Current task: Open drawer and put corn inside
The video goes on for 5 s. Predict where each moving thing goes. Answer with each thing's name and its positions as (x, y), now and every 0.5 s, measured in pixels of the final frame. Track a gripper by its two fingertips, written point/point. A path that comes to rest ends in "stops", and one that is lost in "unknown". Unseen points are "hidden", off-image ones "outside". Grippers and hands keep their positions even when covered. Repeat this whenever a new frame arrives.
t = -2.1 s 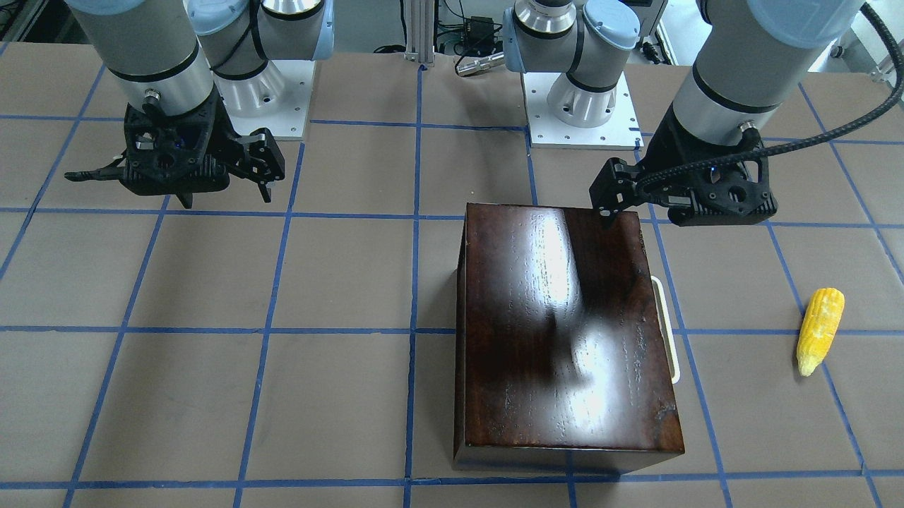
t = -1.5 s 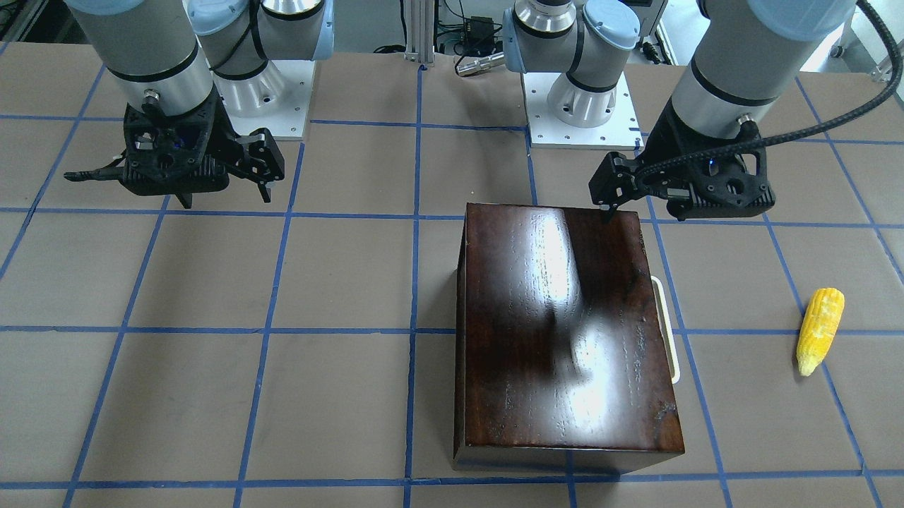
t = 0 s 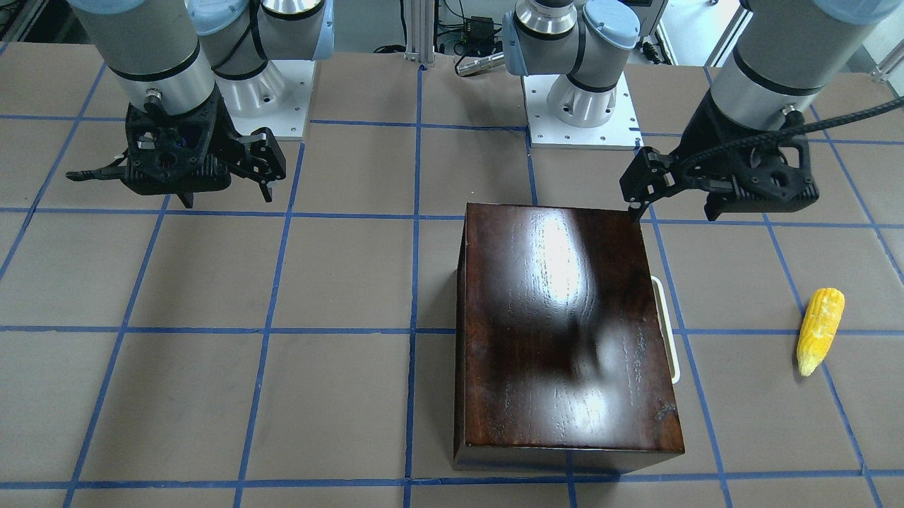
robot's left gripper: (726, 222)/(658, 225) (800, 251)/(734, 249) (805, 305)/(741, 295) (792, 325)/(738, 312) (790, 327)/(738, 314) (777, 332)/(726, 317) (753, 338)/(704, 320) (726, 340)/(680, 320) (717, 343)/(672, 323) (706, 348)/(663, 328) (701, 354)/(660, 334)

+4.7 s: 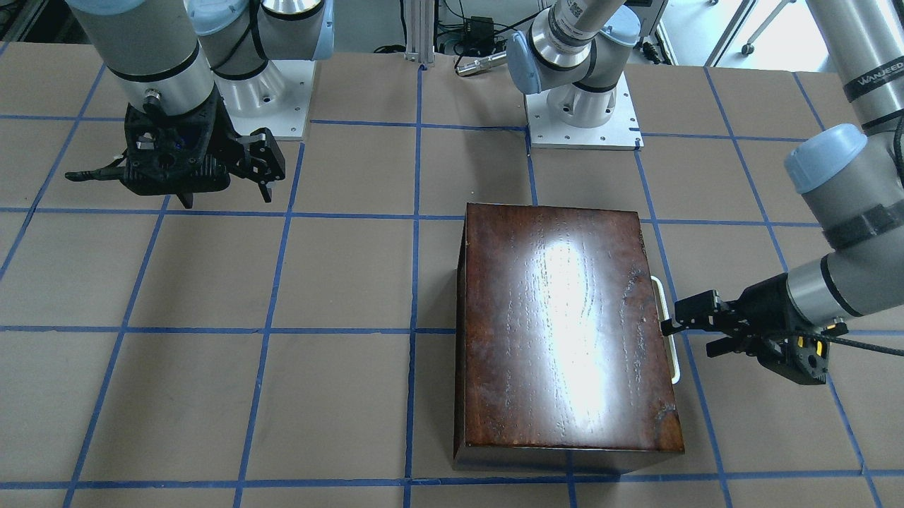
wooden drawer with white handle: (569, 334) (572, 334) (575, 334) (579, 334) (586, 334) (593, 334) (603, 334) (615, 334) (627, 334) (638, 334) (648, 334)
robot's left gripper: (704, 350)/(662, 330) (699, 355)/(657, 335) (699, 360)/(658, 340) (712, 367)/(669, 348) (718, 366)/(675, 348) (725, 366)/(681, 348) (734, 363)/(690, 346) (747, 360)/(703, 344) (765, 361)/(719, 344) (778, 359)/(731, 341) (791, 358)/(744, 339)

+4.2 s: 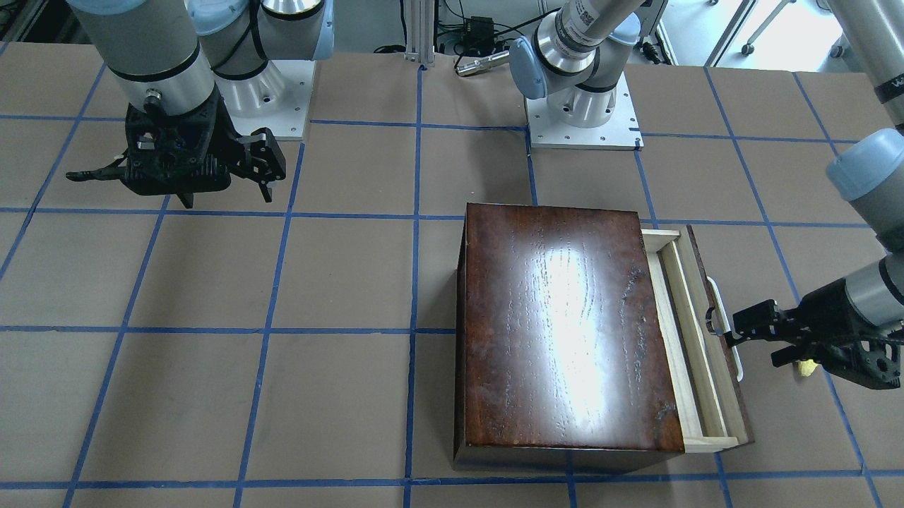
wooden drawer with white handle: (631, 334) (642, 334) (652, 334) (662, 334) stops
robot's left gripper: (769, 361)/(723, 343) (782, 358)/(736, 340) (795, 358)/(748, 339) (805, 357)/(756, 338) (822, 340)/(771, 320) (881, 316)/(826, 298) (898, 319)/(844, 294) (874, 326)/(828, 296) (849, 330)/(808, 299) (838, 336)/(799, 306) (835, 342)/(796, 312)

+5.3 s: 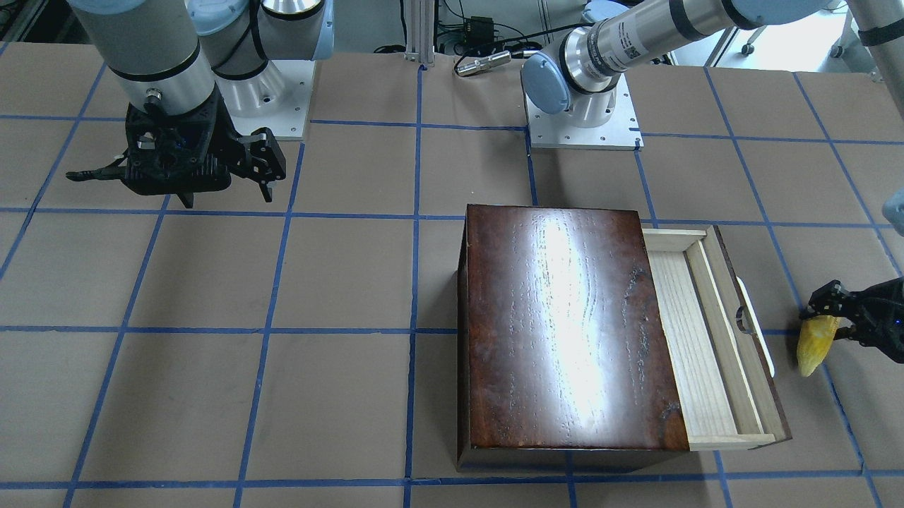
yellow corn cob: (819, 330) (832, 328) (845, 325) (857, 317) (869, 309) (824, 310) (767, 314) (724, 321) (710, 336) (702, 344) (698, 348)
robot's left gripper: (834, 339)/(799, 312) (825, 329)/(813, 320) (857, 326)/(844, 317) (894, 315)/(879, 307) (881, 301)/(863, 295) (826, 298)/(808, 294) (760, 302)/(742, 300) (723, 309)/(707, 309) (710, 326)/(694, 326) (704, 337)/(688, 337) (719, 340)/(675, 339)

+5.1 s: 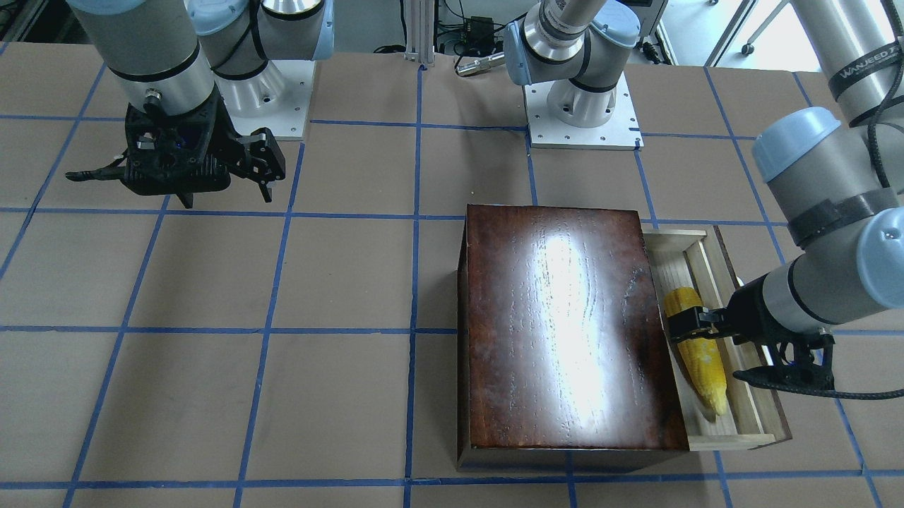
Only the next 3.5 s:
robot's left gripper: (727, 339)/(672, 338) (748, 330)/(686, 328) (746, 299)/(678, 299) (685, 255)/(613, 252) (647, 227)/(577, 221) (642, 219)/(574, 213) stops

